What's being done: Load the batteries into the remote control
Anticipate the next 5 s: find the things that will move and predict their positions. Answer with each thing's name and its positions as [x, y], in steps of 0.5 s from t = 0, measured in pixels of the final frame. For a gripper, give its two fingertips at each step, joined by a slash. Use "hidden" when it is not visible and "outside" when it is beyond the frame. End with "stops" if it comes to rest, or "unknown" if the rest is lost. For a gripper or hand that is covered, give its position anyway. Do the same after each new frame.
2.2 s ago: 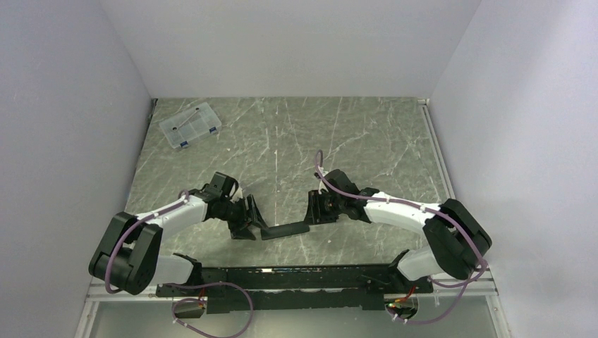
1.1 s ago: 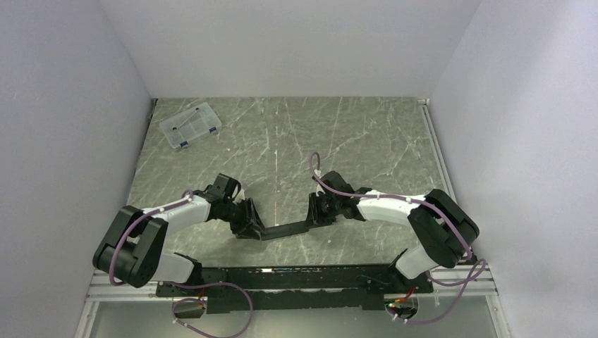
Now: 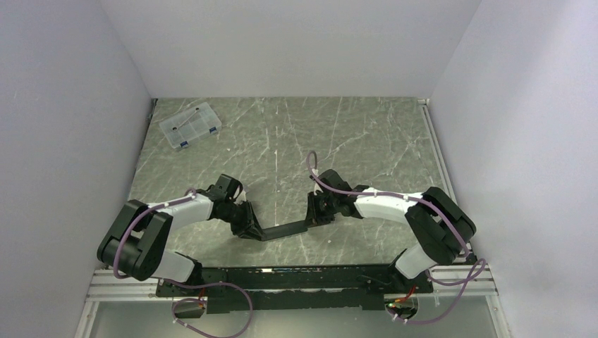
robot's left gripper: [262, 238]/[265, 236] [261, 238]/[266, 236] [255, 234]/[266, 229] [248, 227]/[262, 221] [240, 223]/[256, 218] [232, 218]/[250, 213] [224, 216]/[244, 213] stops
robot's right gripper: [303, 226]/[305, 226] [302, 226]/[306, 225] [305, 219]/[315, 216] [305, 199]/[323, 190] [297, 209]/[314, 192] [296, 221]/[306, 198] [295, 237]/[295, 211] [296, 237]/[292, 212] [296, 241]/[292, 219] [296, 239]/[292, 224] [294, 237]/[292, 227]

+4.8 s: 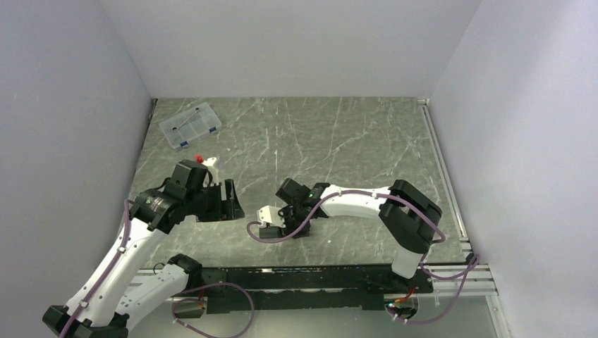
black remote control: [283, 231] [285, 231] [287, 231] [287, 225] [286, 218] [285, 214] [286, 213] [289, 213] [291, 214] [292, 211] [291, 207]
robot's left gripper: [223, 215]/[244, 214] [224, 216]/[244, 214] [229, 214]/[249, 211] [241, 213]/[259, 210] [257, 211]/[272, 206] [268, 212]/[277, 207] [274, 211]/[276, 209] [277, 209]/[278, 208] [277, 212]/[279, 210] [278, 210]/[279, 208] [277, 207]/[278, 205]
robot's right gripper: [295, 237]/[292, 226] [296, 238]/[294, 228] [299, 239]/[299, 229] [298, 236]/[299, 226] [298, 233]/[299, 223] [296, 226]/[298, 215] [298, 227]/[300, 216] [301, 225]/[304, 211] [303, 222]/[312, 194] [298, 209]/[309, 185] [301, 218]/[308, 193]

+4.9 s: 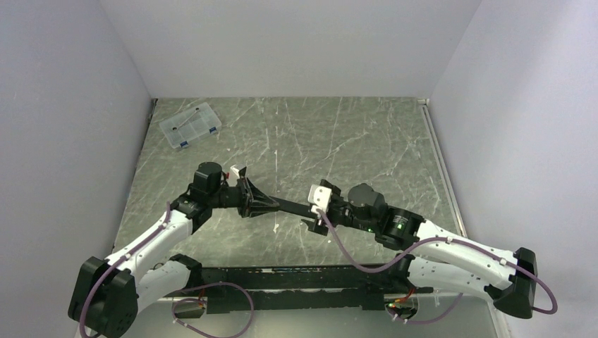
black remote control: [292, 207] [290, 205] [290, 203] [291, 203] [293, 203] [294, 202] [295, 199] [293, 197] [287, 196] [282, 195] [281, 195]
robot's left gripper: [277, 207]/[278, 204] [277, 206]/[277, 203] [277, 204]/[277, 201] [276, 210]/[278, 196] [273, 204]/[277, 185] [268, 192]/[274, 178] [262, 191]/[271, 184] [263, 192]/[270, 188] [265, 190]/[269, 190] stops
robot's right gripper: [302, 219]/[309, 193] [306, 214]/[310, 193] [307, 205]/[308, 202] [308, 203]/[309, 201] [311, 206]/[312, 203] [311, 208]/[312, 205] [316, 204]/[317, 201] [309, 209]/[310, 207] [302, 209]/[302, 207] [296, 208]/[296, 207] [295, 210]/[295, 208]

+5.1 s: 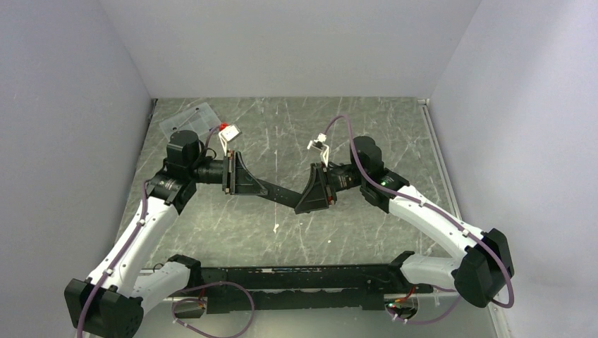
black remote control: [281, 195] [284, 198] [284, 199] [286, 201] [286, 208] [287, 209] stops
robot's left gripper: [267, 191]/[268, 191] [268, 192]/[268, 193] [267, 194]/[268, 194] [269, 196]/[269, 195] [270, 206]/[271, 204] [272, 208]/[273, 206] [272, 208]/[273, 206] [272, 209]/[273, 207] [272, 209]/[273, 207] [270, 213]/[273, 204] [265, 210]/[272, 199]
robot's right gripper: [295, 210]/[294, 207] [298, 208]/[298, 200] [310, 209]/[313, 199] [319, 213]/[324, 203] [320, 210]/[324, 195] [302, 213]/[305, 195] [293, 221]/[295, 200] [290, 226]/[292, 204] [292, 218]/[293, 207] [292, 217]/[294, 205] [299, 218]/[302, 208]

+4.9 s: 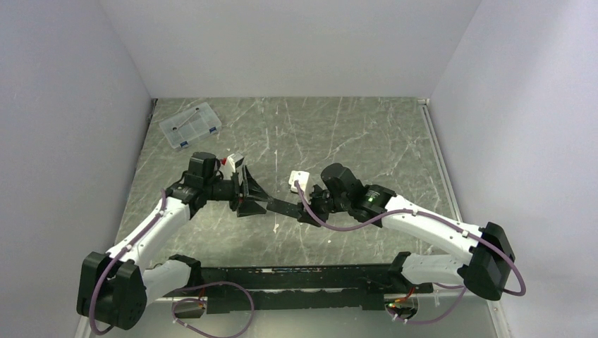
robot's left gripper: [266, 211]/[273, 199] [257, 211]/[268, 201] [249, 213]/[262, 204] [248, 215]/[261, 206] [247, 215]/[261, 206] [247, 215]/[261, 206] [246, 215]/[261, 206] [235, 206]/[257, 196] [222, 198]/[246, 191] [217, 195]/[242, 191] unknown
robot's right gripper: [298, 219]/[301, 208] [301, 218]/[306, 209] [300, 218]/[307, 211] [301, 217]/[309, 210] [300, 217]/[308, 211] [297, 218]/[309, 208] [293, 208]/[314, 193] [306, 193]/[330, 181] [323, 185]/[351, 176] [338, 185]/[367, 178] unknown

